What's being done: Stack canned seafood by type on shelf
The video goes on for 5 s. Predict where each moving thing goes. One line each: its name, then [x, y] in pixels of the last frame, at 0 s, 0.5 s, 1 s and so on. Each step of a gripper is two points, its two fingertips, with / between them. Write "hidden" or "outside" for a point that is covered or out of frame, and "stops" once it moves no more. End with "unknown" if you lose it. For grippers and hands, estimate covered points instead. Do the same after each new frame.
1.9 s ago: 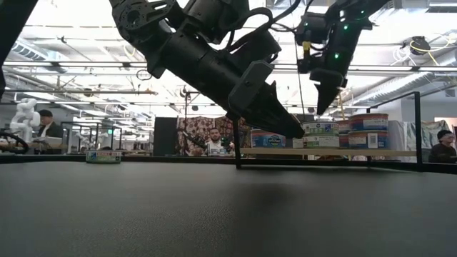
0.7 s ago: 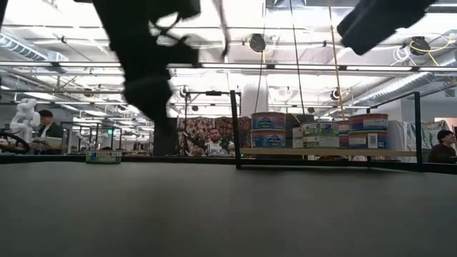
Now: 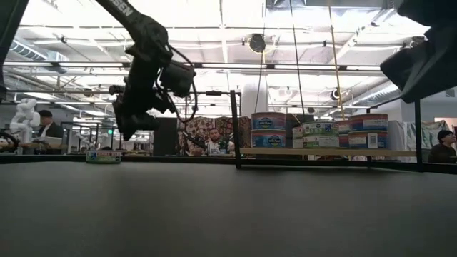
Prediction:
green-labelled tuna can: [104, 157] [104, 157] [104, 157] [104, 157] [106, 146] [116, 147] [115, 147] [114, 147] [112, 148] [108, 156] [108, 157]
left gripper: [126, 141]/[121, 139] [118, 150]/[112, 146] [112, 155]/[106, 151] [109, 157]/[104, 154] [112, 156]/[109, 152] [131, 131]/[127, 129] [129, 128]/[127, 128] [120, 136]/[119, 134] [120, 136]/[119, 134] [124, 136]/[121, 134] [119, 147]/[115, 144]

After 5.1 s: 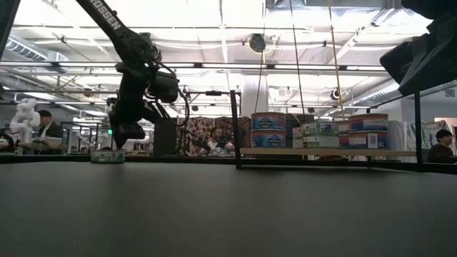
green-labelled tuna can: [108, 157] [108, 157] [105, 155] [110, 151] [131, 144] [187, 142] [260, 145] [286, 147] [275, 163] [273, 166] [273, 166]
left gripper: [119, 149]/[114, 146] [113, 157]/[109, 153] [109, 156]/[106, 152] [112, 148]/[109, 147] [129, 138]/[125, 138] [181, 135]/[175, 136] [252, 136]/[243, 137] [276, 138]/[266, 138] [271, 143]/[257, 141] [270, 155]/[255, 151] [271, 159]/[257, 155]
right gripper: [403, 96]/[398, 92] [402, 96]/[398, 92] [403, 96]/[398, 92] [403, 95]/[398, 91] [403, 94]/[398, 90] [405, 96]/[400, 92] [408, 100]/[404, 96] [410, 104]/[406, 99] [411, 104]/[406, 100] [407, 103]/[402, 99] [395, 98]/[391, 94]

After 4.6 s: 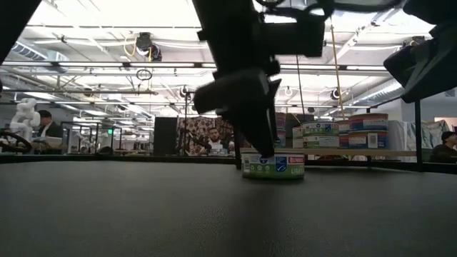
green-labelled tuna can: [273, 166] [273, 166] [273, 166] [273, 166] [274, 166] [287, 142] [302, 113] [314, 89] [312, 82] [312, 96] [307, 109]
left gripper: [271, 158]/[256, 153] [272, 159]/[258, 155] [273, 160]/[260, 156] [272, 166]/[260, 160] [271, 164]/[262, 160] [285, 138]/[275, 136] [302, 106]/[291, 107] [314, 80]/[304, 83] [311, 79]/[304, 81] [314, 95]/[306, 97] [311, 109]/[301, 110]
right gripper: [406, 103]/[401, 99] [392, 97]/[388, 93] [379, 92]/[375, 87] [376, 91]/[372, 86] [376, 91]/[372, 86] [383, 93]/[380, 89] [392, 97]/[389, 93] [400, 99]/[397, 96] [402, 101]/[399, 97] [394, 99]/[391, 95] [392, 99]/[389, 95]

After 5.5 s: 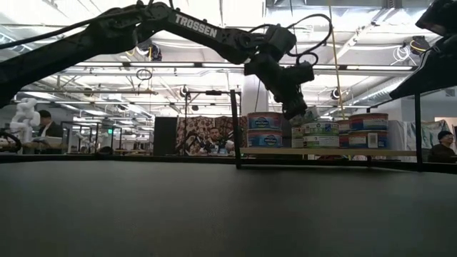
left gripper: [308, 116]/[296, 118] [311, 116]/[295, 118] [311, 109]/[296, 111] [311, 101]/[298, 105] [276, 82]/[266, 86] [233, 73]/[227, 76] [191, 65]/[188, 65] [200, 59]/[198, 60] [209, 54]/[207, 55] stops
right gripper: [392, 99]/[389, 95] [392, 99]/[389, 95] [394, 101]/[391, 97] [396, 103]/[393, 99] [369, 98]/[367, 95] [335, 92]/[333, 90] [301, 86]/[299, 84] [302, 97]/[300, 95] [302, 107]/[300, 105] [303, 112]/[301, 110] [302, 117]/[300, 116]

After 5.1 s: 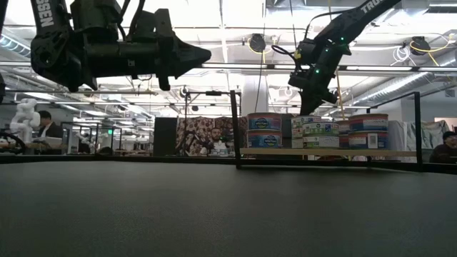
left gripper: [211, 55]/[209, 56] [212, 54]/[210, 56] [221, 55]/[219, 56] [234, 57]/[231, 57] outside outside outside outside outside outside outside
right gripper: [302, 119]/[300, 117] [302, 119]/[300, 117] [303, 87]/[301, 85] [306, 56]/[304, 54] outside outside outside outside outside outside outside

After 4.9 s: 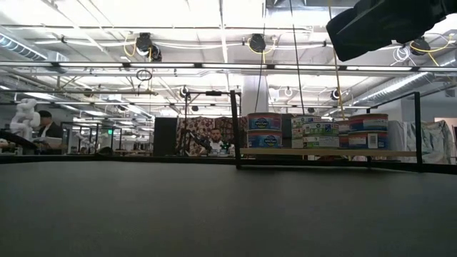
green-labelled tuna can: hidden [0, 163] [84, 140] [169, 118] [253, 95] [284, 99] [316, 103] [319, 110] [319, 114] stops
left gripper: outside outside outside outside [248, 82]/[241, 87] [281, 91]/[273, 95] [313, 101]/[304, 103] [318, 109]/[308, 111] [318, 110]/[304, 113] [325, 93]/[311, 98] [305, 47]/[298, 46]
right gripper: outside outside outside outside [351, 71]/[348, 68] [354, 73]/[352, 70] [357, 75]/[355, 72] [360, 79]/[358, 76] [360, 79]/[358, 76] [361, 79]/[358, 76] [358, 77]/[356, 74]

